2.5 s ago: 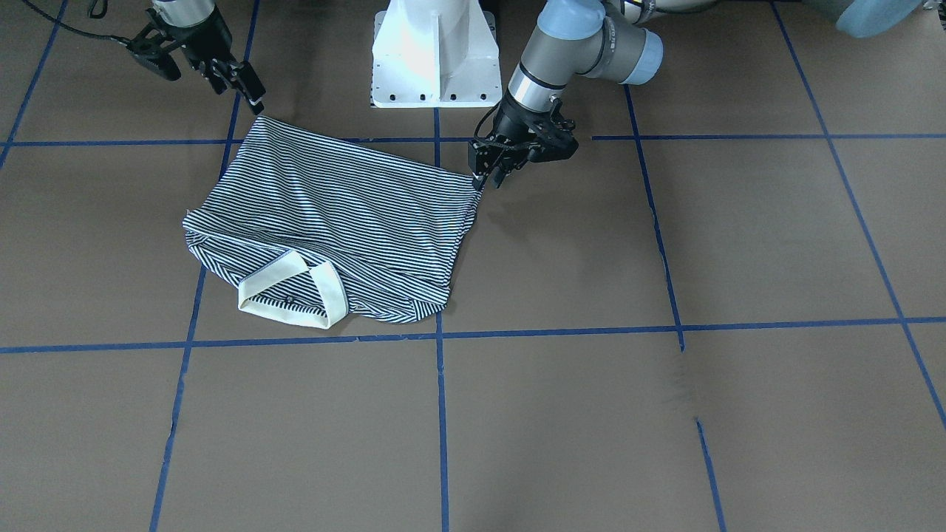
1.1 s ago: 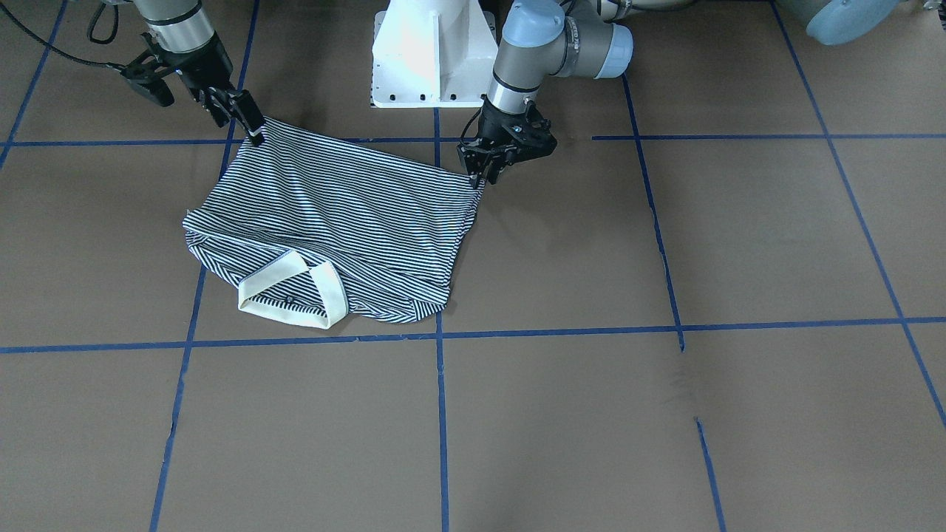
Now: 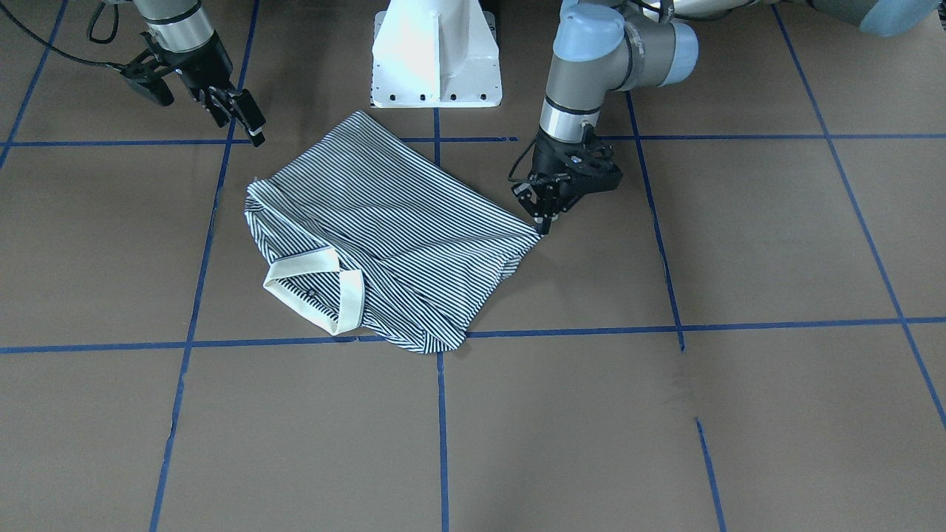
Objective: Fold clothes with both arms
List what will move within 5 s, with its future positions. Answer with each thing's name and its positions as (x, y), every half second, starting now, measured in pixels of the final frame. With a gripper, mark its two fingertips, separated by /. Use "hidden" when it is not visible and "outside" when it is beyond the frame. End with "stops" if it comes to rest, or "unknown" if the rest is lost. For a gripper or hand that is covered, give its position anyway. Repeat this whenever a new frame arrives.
striped shirt with white collar: (383, 239) (438, 283) (492, 325) stops
robot's left gripper: (538, 232)/(537, 232) (590, 369)/(589, 370) (627, 433)/(622, 434) (644, 341)/(628, 341) (648, 305)/(631, 305) (645, 302)/(628, 302) (641, 300)/(624, 300) (636, 297)/(620, 297) (633, 295)/(617, 295) (635, 291)/(619, 290) (635, 287)/(619, 287)
robot's right gripper: (260, 144)/(227, 126) (267, 145)/(234, 128) (294, 153)/(262, 138) (388, 186)/(347, 177) (449, 197)/(398, 201) (467, 207)/(420, 215) (445, 207)/(400, 214) (397, 199)/(351, 209) (361, 196)/(312, 207) (433, 214)/(385, 225) (444, 216)/(398, 227)

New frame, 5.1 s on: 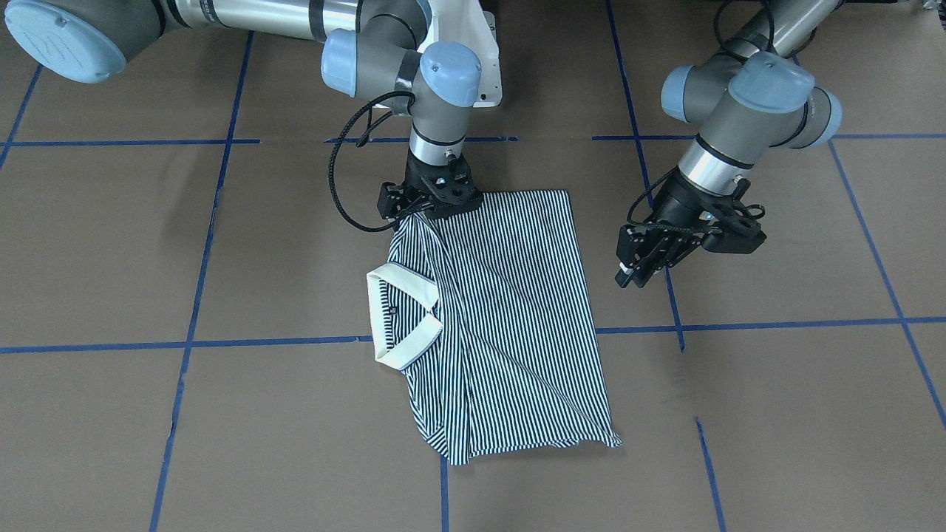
robot's right gripper: (443, 216)/(398, 227) (436, 220)/(391, 230) (423, 231)/(377, 241) (369, 234)/(320, 245) (402, 229)/(350, 240) (451, 234)/(412, 242) (455, 240)/(422, 247) (450, 245)/(423, 251) (434, 249)/(434, 250) (419, 252)/(419, 252) (398, 240)/(390, 241)

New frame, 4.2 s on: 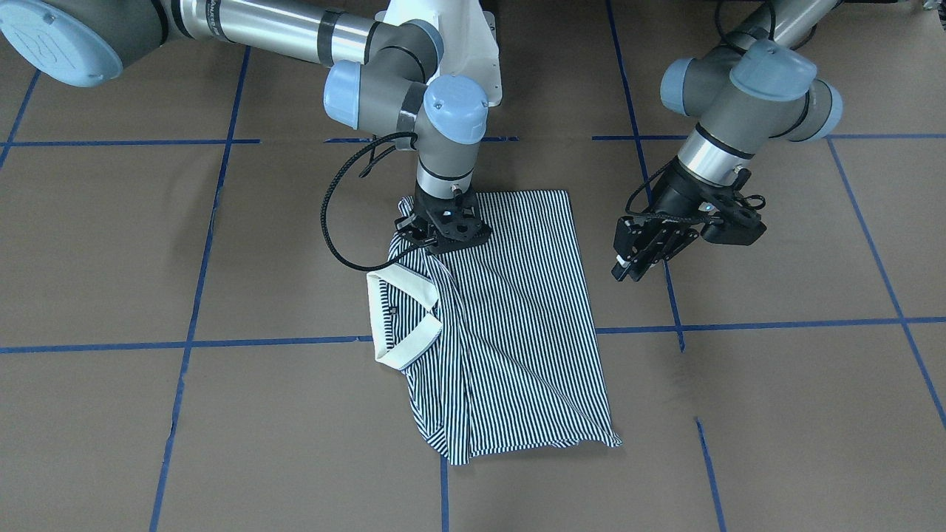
robot's left gripper: (631, 281)/(615, 280) (630, 280)/(615, 280) (630, 280)/(614, 279) (631, 278)/(615, 277) (638, 268)/(623, 268) (638, 267)/(622, 266) (636, 263)/(621, 262) (637, 251)/(622, 250) stops
robot's right gripper: (431, 250)/(431, 250) (400, 246)/(399, 246) (405, 239)/(378, 244) (425, 271)/(372, 278) (436, 320)/(382, 327) (400, 355)/(343, 363) (406, 347)/(348, 353) (425, 261)/(376, 253) (426, 214)/(402, 203) stops

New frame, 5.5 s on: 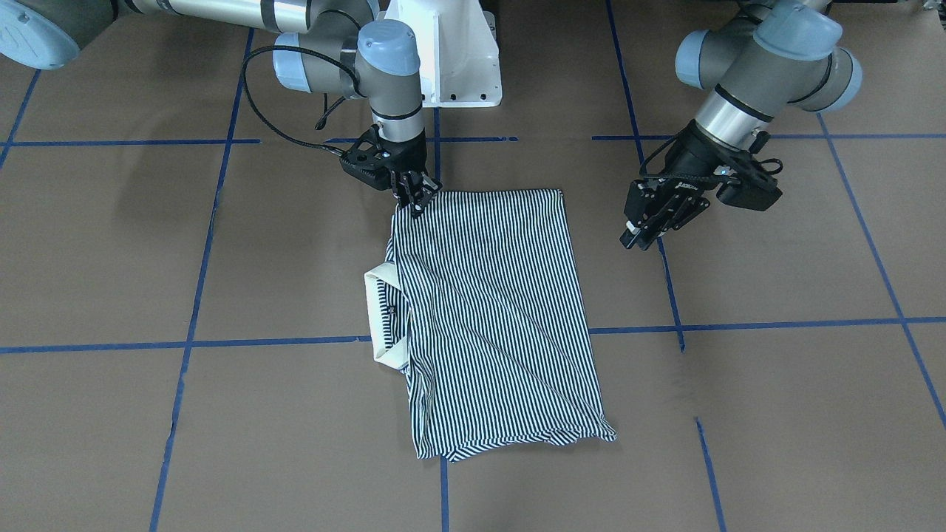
striped shirt with white collar: (489, 322) (489, 322) (489, 322) (484, 314) (480, 310) (480, 310) (480, 310) (480, 310) (479, 308) (462, 272) (444, 236)
robot's left gripper: (639, 250)/(623, 248) (639, 250)/(624, 248) (639, 248)/(624, 246) (612, 234)/(599, 234) (551, 190)/(538, 194) (547, 178)/(533, 183) (550, 179)/(536, 185) (548, 178)/(534, 184) (542, 179)/(537, 181) (537, 168)/(536, 168) (528, 138)/(528, 138)
robot's right gripper: (420, 216)/(406, 208) (420, 209)/(413, 206) (417, 206)/(414, 205) (406, 200)/(404, 198) (402, 193)/(400, 192) (402, 193)/(400, 192) (402, 193)/(400, 192) (403, 192)/(400, 191) (403, 192)/(400, 191) (402, 189)/(400, 188) (381, 130)/(379, 129)

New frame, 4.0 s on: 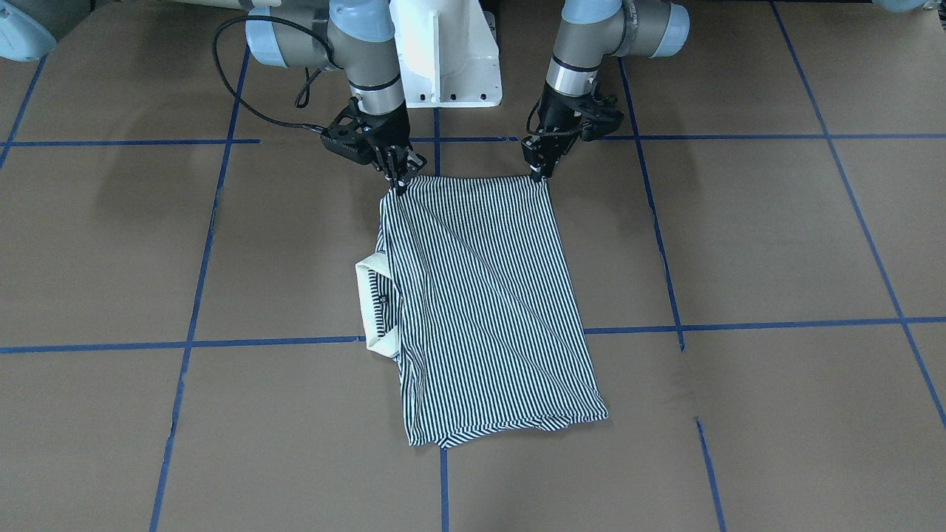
striped shirt with white collar: (480, 310) (463, 274) (446, 238) (435, 221) (432, 227) (434, 248) (436, 268) (435, 275) stops
robot's left gripper: (544, 179)/(536, 182) (537, 170)/(537, 170) (529, 140)/(529, 140) (515, 115)/(514, 115) (508, 132)/(508, 132) (515, 188)/(514, 188) (531, 277)/(531, 277) (566, 305)/(545, 310) (534, 279)/(528, 280) (470, 286)/(470, 286) (456, 301)/(455, 301)
robot's right gripper: (403, 192)/(400, 191) (402, 189)/(400, 188) (383, 136)/(381, 135) (363, 91)/(361, 90) (363, 137)/(361, 136) (372, 208)/(369, 207) (381, 290)/(376, 287) (360, 360)/(322, 343) (321, 338)/(270, 318) (294, 326)/(243, 309) (290, 323)/(239, 306)

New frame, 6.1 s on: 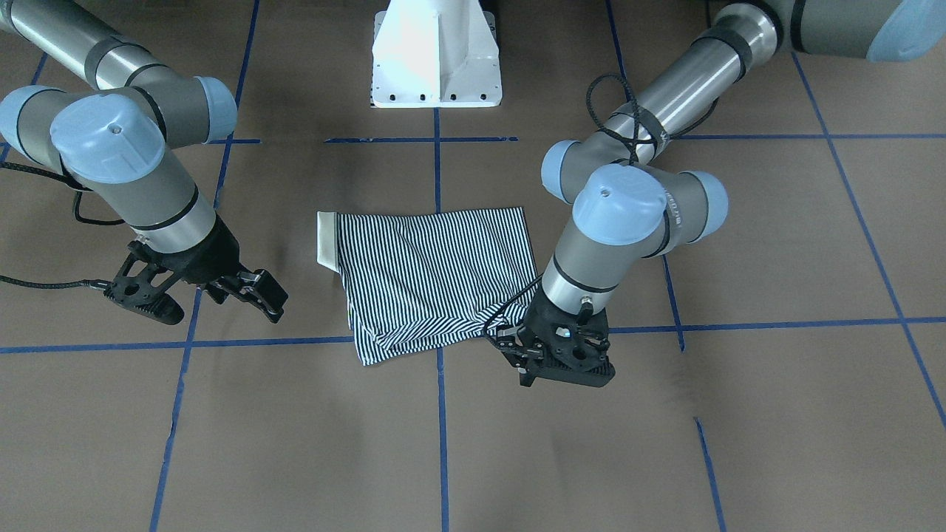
robot's left gripper: (540, 374)/(539, 374) (701, 321)/(700, 321) (928, 285)/(927, 285) outside outside outside outside outside outside outside outside
robot's right gripper: (269, 315)/(218, 299) (150, 308)/(91, 301) outside outside outside outside outside outside outside stops

